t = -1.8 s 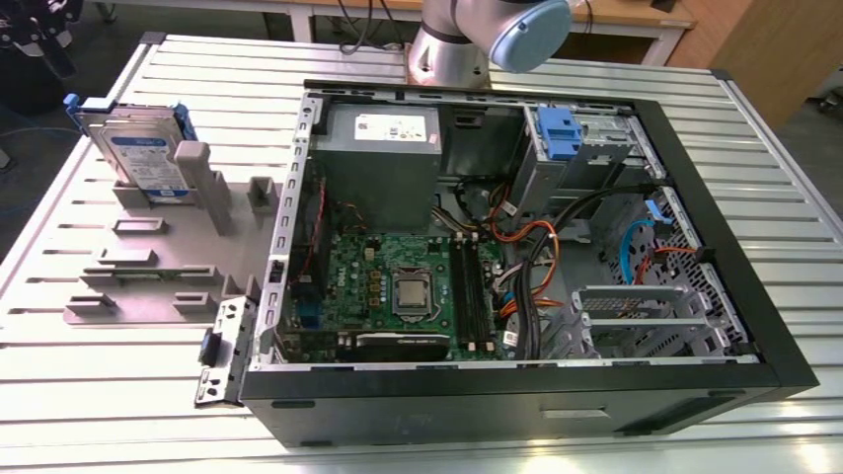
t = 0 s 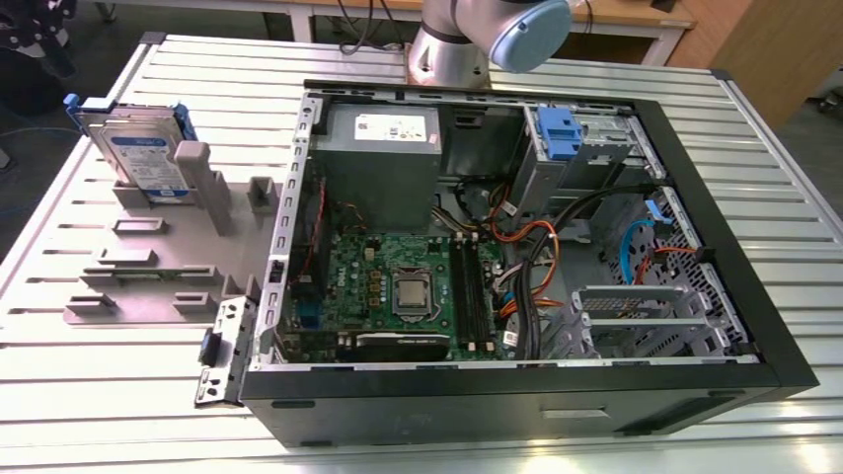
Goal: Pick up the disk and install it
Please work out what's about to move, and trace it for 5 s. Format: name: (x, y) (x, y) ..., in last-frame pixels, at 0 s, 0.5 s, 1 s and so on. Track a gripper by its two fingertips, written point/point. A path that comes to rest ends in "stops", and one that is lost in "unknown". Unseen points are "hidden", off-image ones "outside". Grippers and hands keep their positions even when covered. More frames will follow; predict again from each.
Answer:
gripper: (68, 74)/(68, 74) (68, 74)/(67, 75) (67, 75)/(67, 75) (67, 75)/(66, 75) (68, 74)/(67, 74) (78, 65)/(61, 80) (82, 61)/(56, 87) (85, 61)/(57, 96) (89, 68)/(64, 102) (93, 67)/(69, 101) (95, 68)/(72, 102)

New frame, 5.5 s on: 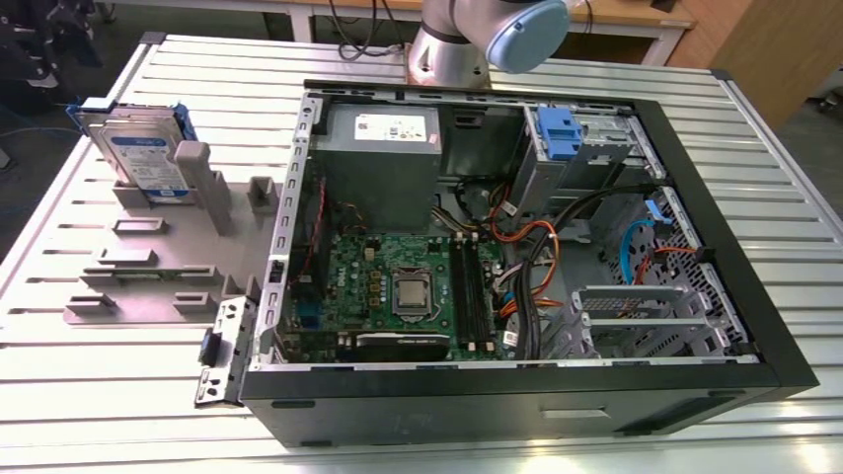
gripper: (96, 69)/(72, 103) (98, 66)/(70, 107) (102, 73)/(75, 114) (106, 78)/(80, 119) (108, 82)/(83, 123) (108, 84)/(83, 126) (110, 88)/(86, 130) (112, 93)/(88, 134) stops

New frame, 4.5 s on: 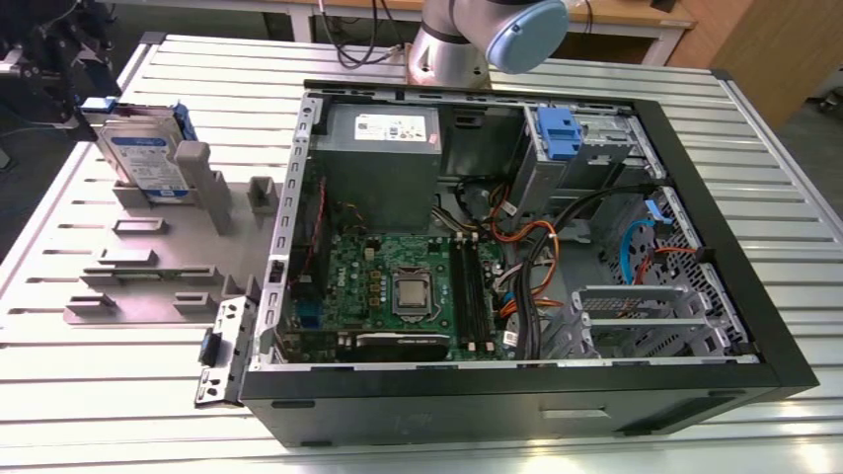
gripper: (115, 98)/(91, 139) (115, 98)/(92, 140) (116, 99)/(93, 141) (116, 104)/(96, 141) (118, 104)/(98, 140) (118, 106)/(98, 142) (119, 108)/(100, 144) (120, 114)/(104, 146) (121, 120)/(107, 146) stops

